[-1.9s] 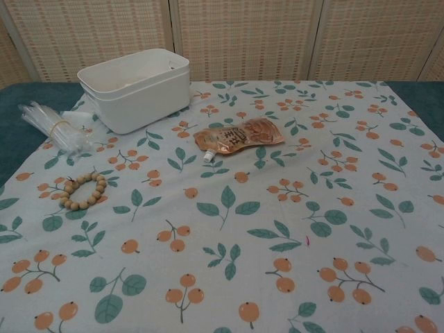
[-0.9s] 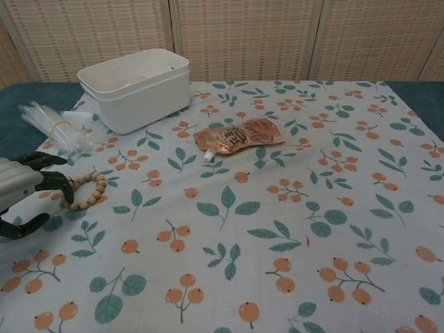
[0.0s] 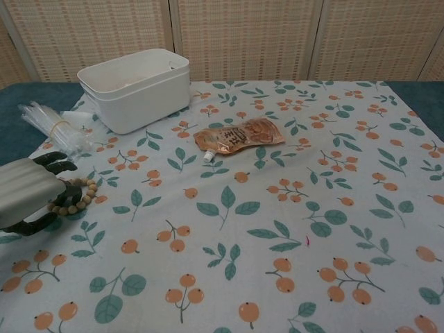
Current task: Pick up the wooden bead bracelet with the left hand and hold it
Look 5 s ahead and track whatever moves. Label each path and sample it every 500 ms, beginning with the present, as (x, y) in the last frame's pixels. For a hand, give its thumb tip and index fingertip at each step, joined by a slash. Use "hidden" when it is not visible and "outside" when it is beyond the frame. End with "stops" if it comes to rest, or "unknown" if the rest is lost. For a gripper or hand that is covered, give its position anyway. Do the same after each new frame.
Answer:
wooden bead bracelet: (72, 197) (66, 198) (56, 195) (34, 187) (15, 156) (19, 167) (18, 109) (10, 113) (8, 138) (12, 142) (18, 144)
five-fingered robot hand: (56, 216)/(58, 204) (47, 221)/(53, 207) (41, 211)/(47, 202) (34, 187)/(37, 184) (19, 147)/(25, 146) (15, 164)/(24, 157) (11, 111)/(14, 97) (6, 115)/(11, 100) (0, 137)/(3, 124) (2, 146)/(4, 131) (9, 147)/(10, 134)

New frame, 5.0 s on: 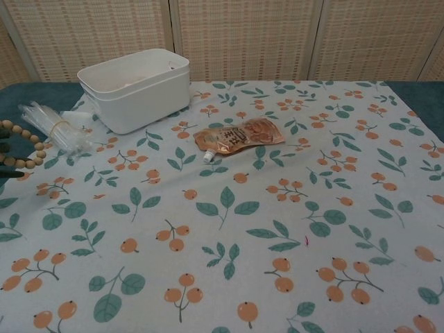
wooden bead bracelet: (18, 144) (22, 150) (25, 157) (26, 158) (25, 161) (25, 162) (25, 161) (31, 164) (39, 168) (33, 173) (32, 174)
five-fingered robot hand: (9, 147)/(10, 134) (14, 154)/(21, 141) (20, 162)/(28, 148) (23, 163)/(28, 149) (21, 165)/(25, 151) (21, 166)/(25, 152) (21, 167)/(26, 153) (24, 168)/(35, 155) (23, 169)/(43, 157) (14, 144)/(32, 161) (14, 150)/(29, 162)

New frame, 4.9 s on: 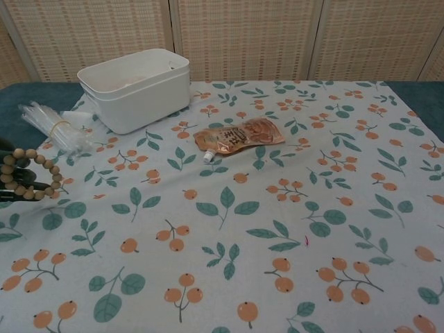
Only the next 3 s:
wooden bead bracelet: (31, 174) (35, 173) (35, 171) (48, 173) (54, 187) (81, 219) (88, 226)
five-fingered robot hand: (14, 149)/(29, 162) (17, 155)/(29, 162) (12, 161)/(31, 160) (33, 173)/(62, 163) (39, 187)/(69, 178) (34, 216)/(75, 183) outside

